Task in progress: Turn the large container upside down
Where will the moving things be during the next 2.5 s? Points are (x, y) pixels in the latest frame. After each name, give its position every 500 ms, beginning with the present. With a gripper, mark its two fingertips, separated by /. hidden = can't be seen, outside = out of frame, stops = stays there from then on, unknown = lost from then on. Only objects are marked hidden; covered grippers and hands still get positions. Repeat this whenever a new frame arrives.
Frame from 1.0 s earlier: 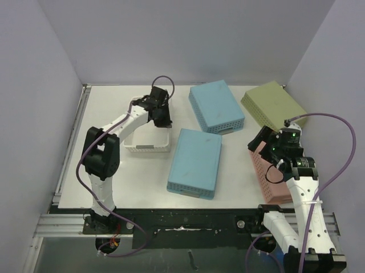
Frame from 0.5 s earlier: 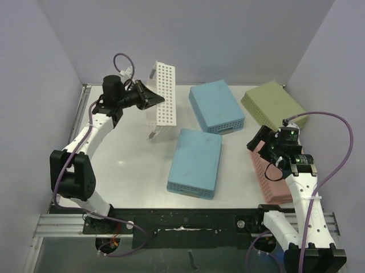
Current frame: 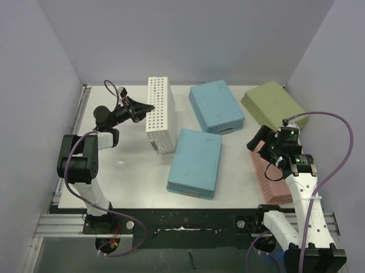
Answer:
white perforated basket: (161, 115) (138, 126) (136, 131) (146, 135) stops
robot's left gripper: (154, 107)/(154, 107) (128, 124)/(124, 118) (111, 122)/(112, 111) (113, 138)/(127, 131) (128, 119)/(146, 118) (124, 120)/(143, 118)
robot's right gripper: (249, 145)/(266, 156) (249, 145)/(266, 156) (249, 145)/(266, 156) (248, 145)/(265, 156) (258, 124)/(278, 134) (268, 110)/(289, 119)

